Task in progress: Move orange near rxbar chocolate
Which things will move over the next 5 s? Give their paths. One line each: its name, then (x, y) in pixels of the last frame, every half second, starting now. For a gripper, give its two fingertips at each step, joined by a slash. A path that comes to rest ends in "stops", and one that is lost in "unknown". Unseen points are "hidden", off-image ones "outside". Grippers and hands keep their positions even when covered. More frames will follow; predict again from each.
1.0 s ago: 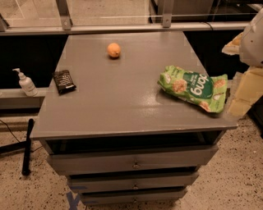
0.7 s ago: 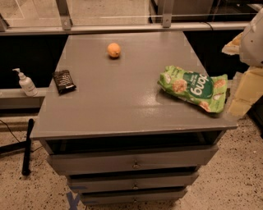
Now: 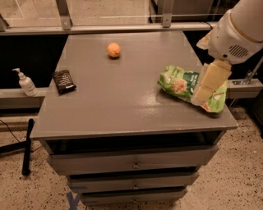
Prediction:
orange: (114, 50) (114, 50) (114, 50) (114, 50) (114, 50) (114, 50) (114, 50) (114, 50) (113, 49) (113, 49) (107, 51)
robot gripper: (196, 102)/(197, 45) (168, 89)/(176, 40) (146, 78)/(161, 35) (130, 69)/(148, 34) (114, 64)/(135, 36) (104, 61)/(124, 38) (102, 60)/(120, 40) (102, 57)/(116, 42) (106, 52)/(110, 45) (105, 52)/(109, 44) (99, 56)/(104, 46)

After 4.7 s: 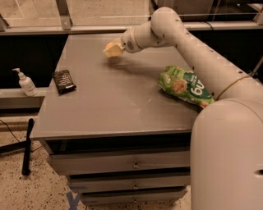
orange: (112, 49) (105, 53) (96, 61) (86, 71) (81, 77) (78, 81) (77, 84) (78, 86) (78, 87) stops
robot gripper: (104, 52)/(108, 44) (97, 57)/(102, 47) (88, 65)/(93, 54) (79, 75)/(84, 63) (73, 81)/(79, 68) (70, 86)/(76, 72) (70, 92)/(78, 72) (71, 98)/(82, 70) (73, 104)/(86, 68) (85, 96)/(97, 61) (110, 79)/(120, 46)

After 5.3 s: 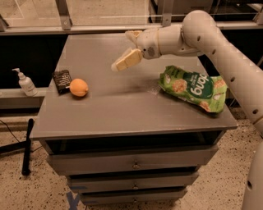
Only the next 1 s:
robot gripper: (113, 68)/(126, 33) (115, 67)/(130, 27) (120, 58)/(138, 9)

